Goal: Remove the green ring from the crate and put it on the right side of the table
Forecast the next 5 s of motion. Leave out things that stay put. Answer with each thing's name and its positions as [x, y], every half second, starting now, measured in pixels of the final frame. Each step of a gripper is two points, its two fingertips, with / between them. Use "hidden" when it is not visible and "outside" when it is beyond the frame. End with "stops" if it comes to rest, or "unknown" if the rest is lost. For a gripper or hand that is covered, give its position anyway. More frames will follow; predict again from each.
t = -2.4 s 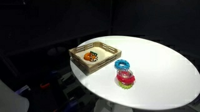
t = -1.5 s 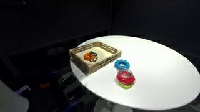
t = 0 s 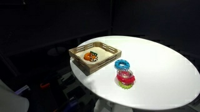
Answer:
gripper: outside [93, 0]/[84, 2] [95, 8]/[87, 9] [96, 10]/[88, 11] [98, 26]/[91, 25] [96, 39]/[89, 36] [95, 47]/[88, 44] [93, 52]/[87, 49] [93, 53]/[87, 49] [95, 53]/[89, 50] [95, 55]/[89, 51]

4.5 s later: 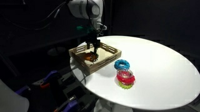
dark green ring: [93, 54] [93, 54] [94, 54] [97, 53] [103, 48] [112, 46] [121, 48] [123, 53] [122, 57] [120, 61] [119, 63]
gripper: [95, 53]/[88, 49] [95, 55]/[89, 51] [96, 54]/[91, 52] [97, 54]/[92, 52] [103, 50]/[98, 47] [114, 46]/[109, 43] [123, 50]/[118, 47] [124, 55]/[119, 52] [122, 60]/[118, 56] [122, 60]/[117, 55] [122, 58]/[116, 53]

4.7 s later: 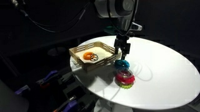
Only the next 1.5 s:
gripper: [122, 60]/[116, 55] [121, 54]/[115, 50] [114, 42]/[106, 38] [110, 27]/[102, 24]

